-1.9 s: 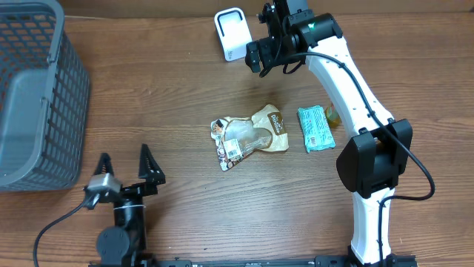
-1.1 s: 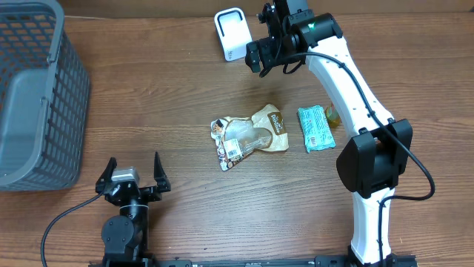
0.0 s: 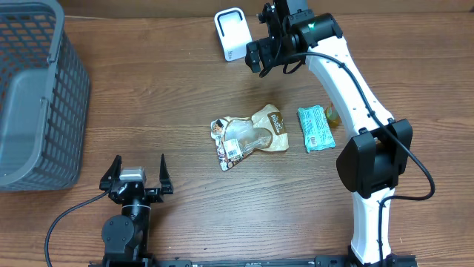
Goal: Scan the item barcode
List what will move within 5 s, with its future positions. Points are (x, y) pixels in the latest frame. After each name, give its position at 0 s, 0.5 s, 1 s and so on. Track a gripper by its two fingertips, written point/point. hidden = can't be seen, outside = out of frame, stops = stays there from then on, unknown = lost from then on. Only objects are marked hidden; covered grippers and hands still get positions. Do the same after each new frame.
robot's right gripper: (253, 65)/(284, 56) (253, 65)/(284, 56) (253, 65)/(284, 56) (253, 65)/(284, 56) (246, 68)/(277, 57) (210, 63)/(246, 40) (310, 16)/outside (356, 51)/(416, 39) (361, 119)/(419, 107) (368, 137)/(427, 125) (375, 155)/(436, 141)

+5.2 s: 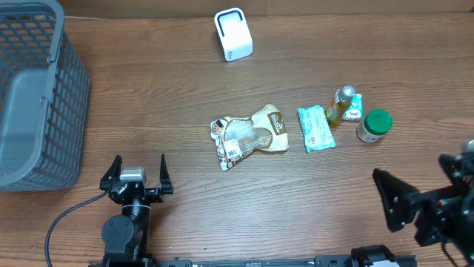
robot's right gripper: (369, 168)/(428, 155) (339, 162)/(385, 151) (333, 134)/(380, 121) (335, 149)/(382, 136) (324, 151)/(364, 142) (328, 152)/(367, 145) (329, 152)/(368, 145) stops

